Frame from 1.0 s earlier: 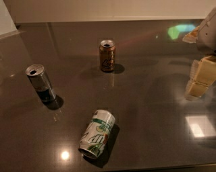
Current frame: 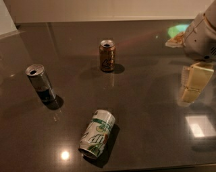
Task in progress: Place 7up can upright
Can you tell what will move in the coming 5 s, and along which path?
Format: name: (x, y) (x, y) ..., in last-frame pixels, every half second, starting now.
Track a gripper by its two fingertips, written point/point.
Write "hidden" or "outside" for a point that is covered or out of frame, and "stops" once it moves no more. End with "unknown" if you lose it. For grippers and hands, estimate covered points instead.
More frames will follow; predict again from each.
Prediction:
white and green 7up can: (97, 134) (97, 134) (97, 134) (97, 134) (97, 134) (97, 134) (97, 134) (95, 130) (87, 120) (91, 108) (93, 90)
robot gripper: (166, 45)/(181, 105) (132, 58)/(165, 120) (105, 72)/(151, 131) (84, 87)/(140, 139) (70, 103)/(135, 147) (66, 117)/(131, 150) (69, 128)/(126, 150) (72, 127)/(117, 144) (75, 116)/(100, 129) (81, 102)/(102, 120) (87, 83)/(101, 104)

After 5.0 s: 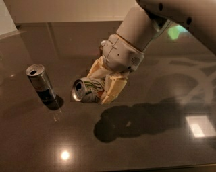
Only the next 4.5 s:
white and green 7up can: (93, 90) (96, 86) (100, 87) (103, 89) (105, 92) (105, 95) (106, 96) (106, 97) (107, 98) (114, 98)
robot gripper: (87, 83)/(101, 104) (91, 78)/(102, 101) (96, 78)/(105, 102) (99, 80)/(106, 106) (100, 84)/(106, 108) (101, 86)/(105, 110) (102, 87)/(105, 110) (102, 89)/(104, 110) (103, 89)/(104, 111) (103, 84)/(112, 121)

